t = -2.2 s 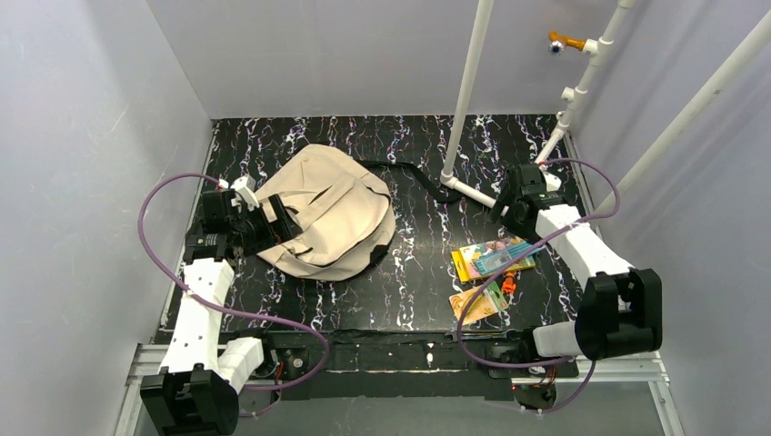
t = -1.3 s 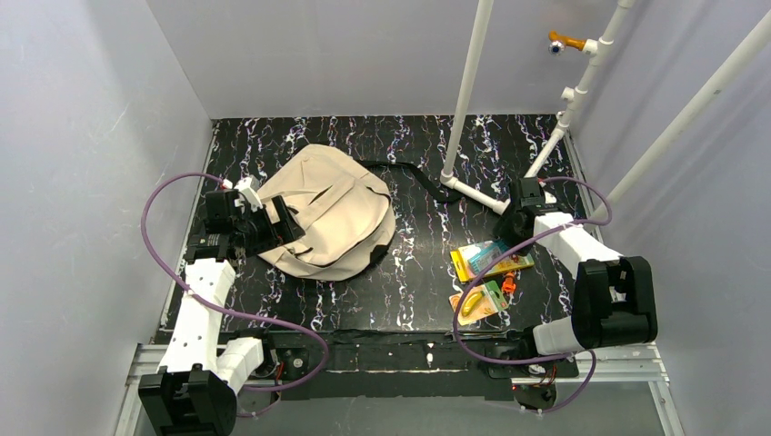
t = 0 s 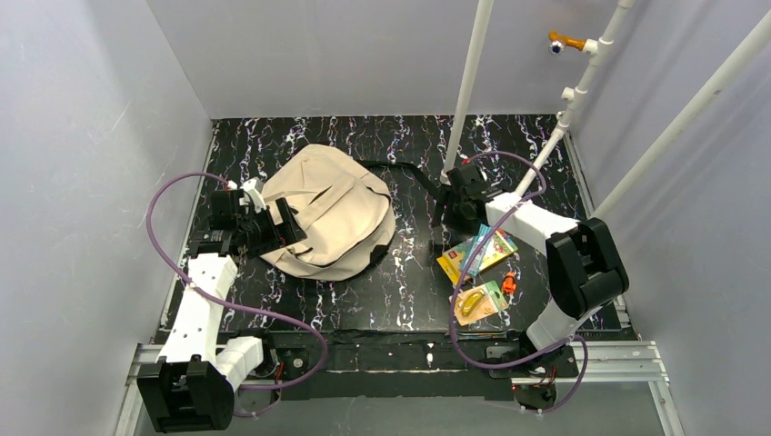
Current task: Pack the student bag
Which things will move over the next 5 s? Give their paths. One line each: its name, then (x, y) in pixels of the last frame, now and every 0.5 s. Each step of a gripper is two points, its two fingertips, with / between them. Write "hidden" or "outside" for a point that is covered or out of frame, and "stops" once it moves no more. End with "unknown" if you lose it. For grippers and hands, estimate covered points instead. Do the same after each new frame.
blue pencil pack: (477, 249) (479, 246) (478, 249) (477, 252) (474, 250) (440, 236) (384, 218) (370, 219) (370, 222) (374, 250) (374, 251)
robot's left gripper: (276, 242)/(304, 236) (268, 240)/(299, 233) (267, 241)/(298, 233) (266, 240)/(298, 233) (272, 241)/(302, 233) (316, 233)/(335, 221) (361, 246)/(387, 250) (361, 239)/(376, 241) (368, 246)/(373, 246) (358, 263)/(362, 264) (353, 266)/(355, 266)
robot's right gripper: (434, 224)/(460, 231) (472, 220)/(505, 228) (469, 235)/(499, 242) (470, 237)/(489, 242) (472, 239)/(485, 243) (428, 225)/(439, 229) (373, 207)/(383, 211) (363, 212)/(373, 216) (361, 214)/(371, 217) (380, 221)/(409, 212) (407, 220)/(418, 219)

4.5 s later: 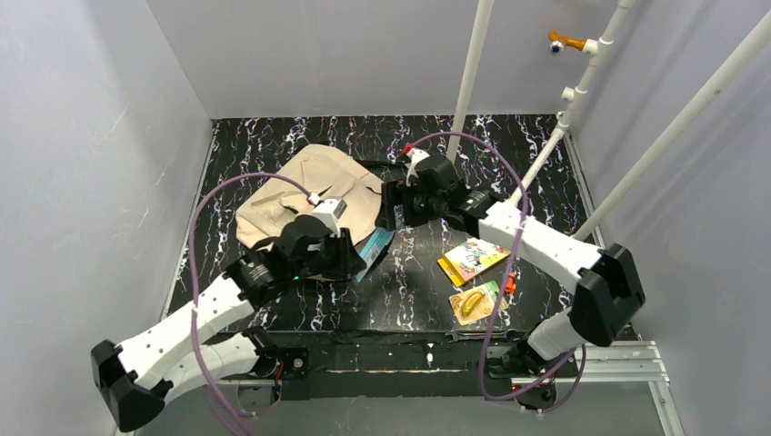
blue pencil pack: (375, 252) (374, 251) (380, 248) (385, 246) (386, 244) (382, 225) (378, 210) (374, 208) (369, 208) (360, 204) (343, 205)
robot's left gripper: (361, 262)/(365, 263) (352, 266)/(354, 266) (359, 265)/(360, 265) (362, 264)/(362, 265) (362, 265)/(362, 266) (331, 238)/(348, 238) (297, 175)/(331, 179) (311, 177)/(329, 184) (310, 186)/(323, 192) (312, 190)/(317, 193) (316, 192)/(316, 192)
robot's right gripper: (376, 223)/(405, 216) (408, 217)/(421, 215) (406, 226)/(407, 226) (408, 226)/(401, 229) (405, 233)/(403, 234) (399, 212)/(400, 212) (396, 203)/(399, 205) (392, 195)/(395, 198) (390, 195)/(393, 198) (383, 193)/(386, 196) (378, 183)/(381, 186)

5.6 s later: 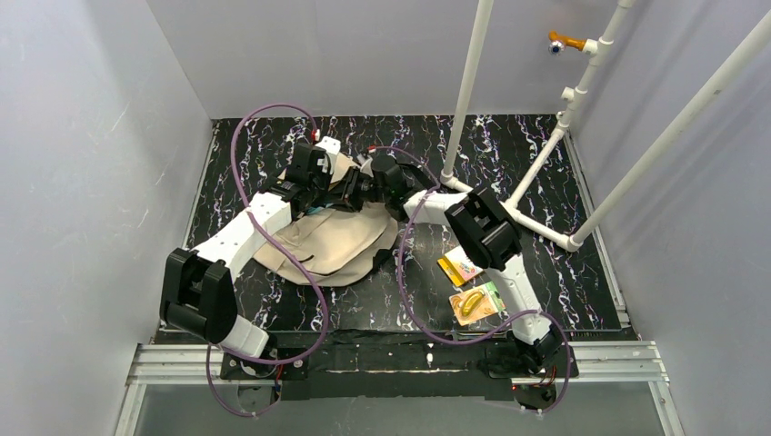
robot's left gripper: (318, 192)/(318, 192) (318, 192)/(318, 192) (318, 193)/(318, 193) (318, 192)/(318, 192) (314, 190)/(314, 190) (313, 191)/(313, 191) (315, 192)/(315, 192) (321, 196)/(321, 196) (323, 197)/(323, 197) (323, 197)/(323, 197) (354, 190)/(381, 211)
robot's right gripper: (320, 199)/(323, 202) (338, 196)/(347, 205) (325, 189)/(327, 190) (321, 194)/(326, 197) (307, 193)/(309, 193) (323, 198)/(329, 199) (432, 208)/(463, 215) (486, 239)/(516, 257) (477, 240)/(504, 260) (473, 235)/(498, 256) (441, 242)/(471, 255)

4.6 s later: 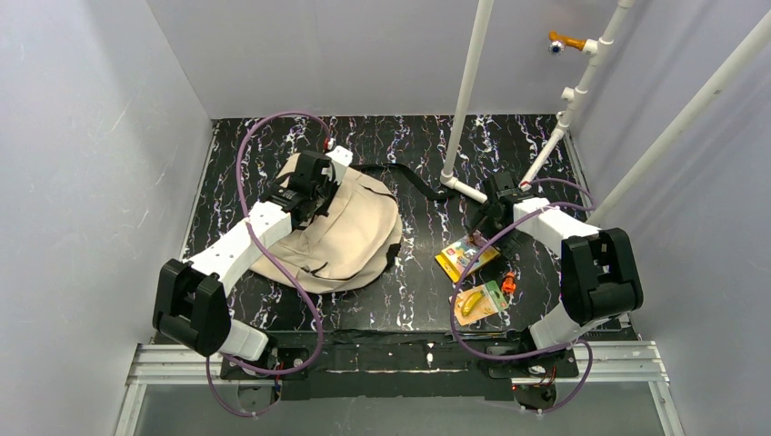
colorful yellow crayon box: (473, 253) (466, 251) (459, 248) (452, 246) (453, 247) (454, 248) (454, 247) (453, 246) stops
robot's left gripper: (323, 198)/(323, 198) (351, 189)/(379, 210) (419, 240)/(441, 262) (430, 235)/(452, 258) (436, 240)/(456, 264) (436, 240)/(457, 265) (432, 241)/(454, 266) (434, 243)/(453, 271) (433, 244)/(445, 261) (429, 239)/(446, 255) (424, 227)/(432, 234)
robot's right gripper: (473, 235)/(499, 256) (440, 242)/(470, 256) (518, 229)/(546, 252) (507, 234)/(535, 256) (501, 235)/(529, 256) (495, 238)/(523, 259) (493, 241)/(520, 262) (491, 242)/(518, 263) (482, 230)/(506, 251) (472, 224)/(493, 245) (465, 223)/(485, 243)

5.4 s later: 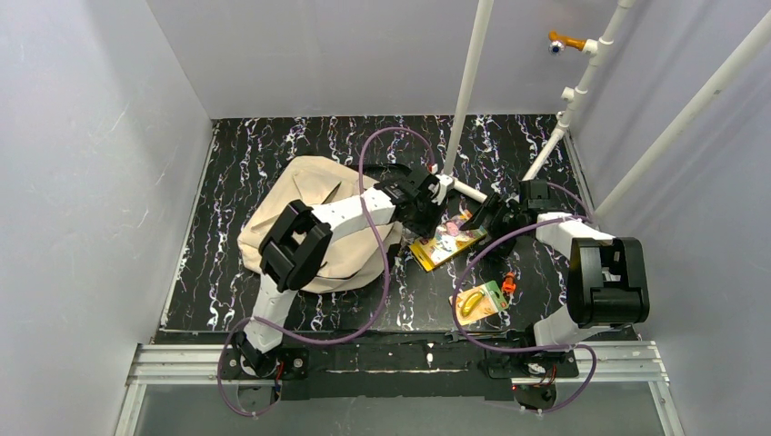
colorful yellow crayon box: (447, 242) (446, 240) (445, 239) (443, 236) (440, 233) (437, 228) (437, 215) (436, 203) (418, 176) (384, 184) (356, 191)
robot's left gripper: (426, 229)/(433, 234) (423, 226)/(426, 228) (420, 224)/(421, 224) (420, 224)/(420, 224) (420, 224)/(420, 224) (415, 222)/(415, 222) (417, 225)/(417, 225) (405, 223)/(418, 226) (323, 173)/(354, 186) (320, 192)/(329, 197) (321, 193)/(321, 193)
robot's right gripper: (461, 228)/(481, 247) (457, 229)/(476, 248) (454, 228)/(473, 247) (465, 226)/(483, 246) (468, 216)/(483, 237) (459, 212)/(472, 230) (439, 210)/(449, 226) (448, 227)/(451, 232) (453, 205)/(458, 209) (411, 162)/(415, 165) (377, 175)/(380, 179)

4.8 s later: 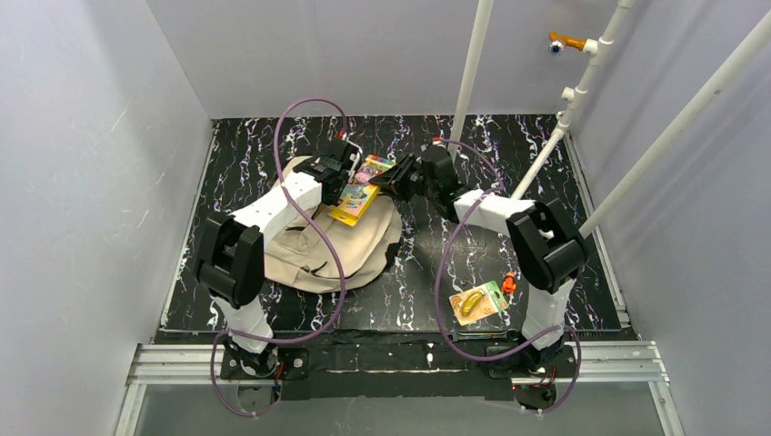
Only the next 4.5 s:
beige backpack: (322, 225) (321, 228) (320, 230) (320, 233) (324, 234) (323, 238) (324, 238) (330, 238) (335, 241) (338, 243)
colorful yellow crayon box: (361, 190) (347, 193) (341, 197) (342, 198) (341, 196) (342, 205) (348, 203) (349, 200) (355, 206) (359, 214)
robot's left gripper: (320, 194)/(320, 194) (323, 193)/(323, 193) (322, 197)/(322, 197) (325, 196)/(325, 196) (325, 197)/(325, 197) (328, 201)/(328, 201) (331, 199)/(331, 199) (333, 198)/(333, 198) (335, 204)/(335, 204) (338, 207)/(338, 207)
robot's right gripper: (371, 179)/(374, 184) (355, 182)/(357, 187) (342, 187)/(344, 190) (348, 188)/(350, 191) (341, 184)/(344, 186) (337, 201)/(341, 203) (348, 196)/(350, 199) (349, 190)/(351, 193) (342, 211)/(348, 216) (342, 233)/(364, 235)

